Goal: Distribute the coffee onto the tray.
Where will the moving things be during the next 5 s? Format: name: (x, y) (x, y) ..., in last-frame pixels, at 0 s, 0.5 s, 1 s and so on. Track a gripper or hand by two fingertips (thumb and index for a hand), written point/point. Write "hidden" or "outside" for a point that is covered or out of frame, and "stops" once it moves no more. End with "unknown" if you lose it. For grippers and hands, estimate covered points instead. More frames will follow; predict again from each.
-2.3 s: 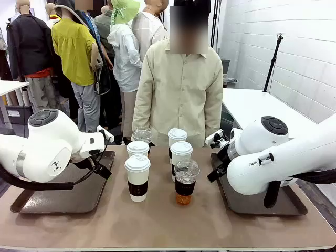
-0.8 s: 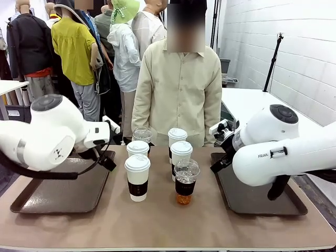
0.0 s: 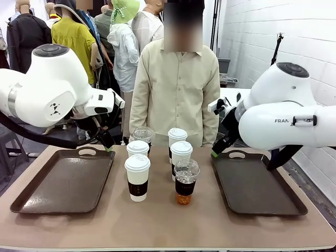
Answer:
white paper coffee cup with black sleeve: (181, 162) (181, 162) (181, 162) (181, 162) (181, 162) (183, 160) (189, 152) (198, 119) (168, 99) (150, 107) (104, 122)
hand on the left: outside outside outside outside outside outside outside (145, 120)/(141, 128) (162, 82)/(157, 91) (151, 92)/(145, 99) (112, 109)/(102, 109)
hand on the right: outside outside outside (202, 146)/(206, 151) (200, 135)/(207, 137) (193, 144)/(198, 148) (192, 144)/(195, 151) (203, 110)/(203, 118) (173, 89)/(170, 93) (155, 97)/(151, 100) (173, 116)/(175, 123)
robot's left gripper: (109, 149)/(94, 136) (108, 142)/(92, 129) (104, 139)/(93, 128) (102, 146)/(96, 134) stops
robot's right gripper: (230, 143)/(215, 153) (229, 133)/(214, 144) (226, 132)/(214, 142) (225, 134)/(216, 144) (226, 133)/(216, 143) (226, 133)/(216, 143) (226, 133)/(216, 143) (224, 138)/(216, 150) (223, 153)/(223, 169) (217, 167)/(218, 184) (216, 173)/(215, 190)

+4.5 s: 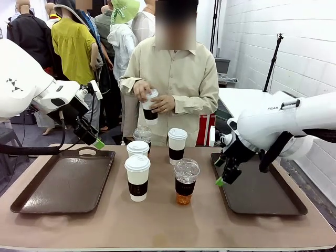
white paper coffee cup with black sleeve: (150, 107) (104, 122) (64, 145) (56, 150) stops
white paper coffee cup with black sleeve: (138, 161) (138, 161) (138, 161) (138, 161) (138, 161) (138, 161) (138, 161) (138, 161) (138, 161) (134, 160) (116, 156)
hand on the left: (151, 92)/(145, 99) (112, 109)/(102, 109) (73, 132)/(51, 134) (60, 130)/(45, 132) outside outside outside outside (132, 137)/(120, 143) (134, 126)/(114, 136) (119, 129)/(98, 136)
hand on the right: (155, 97)/(151, 100) (173, 116)/(175, 123) (185, 129)/(189, 137) (191, 138)/(197, 145) outside outside outside outside outside outside outside
robot's right gripper: (217, 167)/(218, 184) (216, 173)/(215, 190) (216, 173)/(215, 189) (212, 175)/(212, 191) (209, 176)/(210, 192) (201, 176)/(201, 190) (198, 177)/(199, 191) (198, 177)/(199, 192) (196, 177)/(196, 191) (192, 176)/(193, 190) (185, 177)/(188, 191)

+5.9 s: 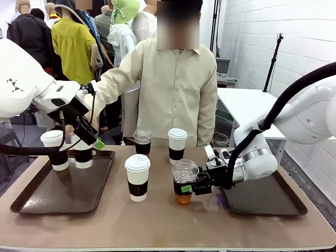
white paper coffee cup with black sleeve: (82, 149) (63, 155) (45, 161) stops
clear plastic cup of iced coffee: (184, 181) (202, 176) (220, 170) (241, 178) (245, 181) stops
hand on the left: (91, 135)/(71, 135) (73, 140)/(51, 141) (56, 145)/(30, 146) (56, 145)/(24, 146) outside outside outside outside outside (117, 132)/(107, 140) (127, 137)/(117, 146)
robot's right gripper: (179, 181)/(181, 190) (186, 178)/(187, 183) (217, 172)/(219, 177) (237, 179)/(239, 184) (240, 182)/(241, 187) (238, 181)/(239, 187) (239, 179)/(241, 189) (240, 180)/(242, 190) (247, 185)/(248, 194) (253, 188)/(255, 197) (255, 189)/(256, 198)

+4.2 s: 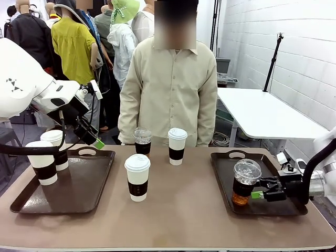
white paper coffee cup with black sleeve: (138, 177) (138, 177) (139, 174) (140, 172) (118, 151) (93, 146) (75, 160) stops
hand on the left: outside (117, 132)/(107, 140) (134, 141)/(123, 151) (150, 150)/(139, 162) (129, 133)/(113, 140) (102, 130)/(84, 134) (83, 141)/(63, 148) (83, 142)/(61, 149) outside outside outside
robot's right gripper: (250, 186)/(252, 195) (255, 189)/(256, 198) (254, 189)/(256, 198) (255, 189)/(257, 198) (264, 185)/(266, 195) (264, 174)/(267, 185) (250, 161)/(254, 172) (234, 153)/(237, 164) (221, 149)/(224, 159) (214, 147)/(217, 156) (213, 146)/(215, 155)

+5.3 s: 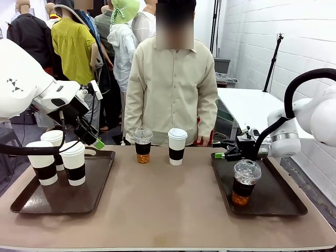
white paper coffee cup with black sleeve: (177, 146) (177, 146) (177, 146) (180, 142) (171, 120) (151, 109) (115, 126) (89, 148) (86, 150) stops
hand on the left: outside outside outside (144, 132)/(140, 139) (157, 106)/(156, 114) (150, 97)/(150, 107) (121, 117)/(110, 124) (99, 140)/(81, 142) (99, 140)/(86, 139) (124, 141)/(116, 143) outside
hand on the right: (198, 142)/(204, 146) (186, 112)/(195, 120) (170, 129)/(176, 140) (173, 124)/(180, 135) (166, 104)/(172, 113) (157, 97)/(160, 104) (174, 118)/(174, 126) (194, 142)/(198, 147) outside outside outside
robot's right gripper: (213, 146)/(215, 155) (213, 146)/(215, 155) (213, 146)/(215, 155) (213, 146)/(215, 155) (213, 146)/(215, 155) (213, 146)/(216, 155) (205, 141)/(208, 149) (193, 136)/(194, 143) (185, 136)/(185, 144) (185, 136)/(186, 144) (182, 135)/(181, 143)

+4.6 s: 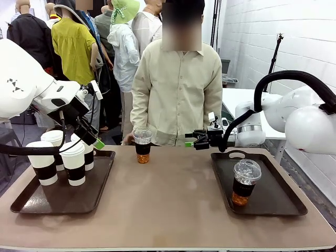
robot's right gripper: (185, 136)/(186, 144) (180, 135)/(179, 143) (170, 136)/(169, 144) (162, 137)/(162, 145) (158, 139)/(157, 146) (158, 139)/(157, 146) (155, 141)/(153, 148) (152, 142)/(150, 149) (150, 142)/(148, 149) (146, 142)/(144, 149) (144, 142)/(142, 148)

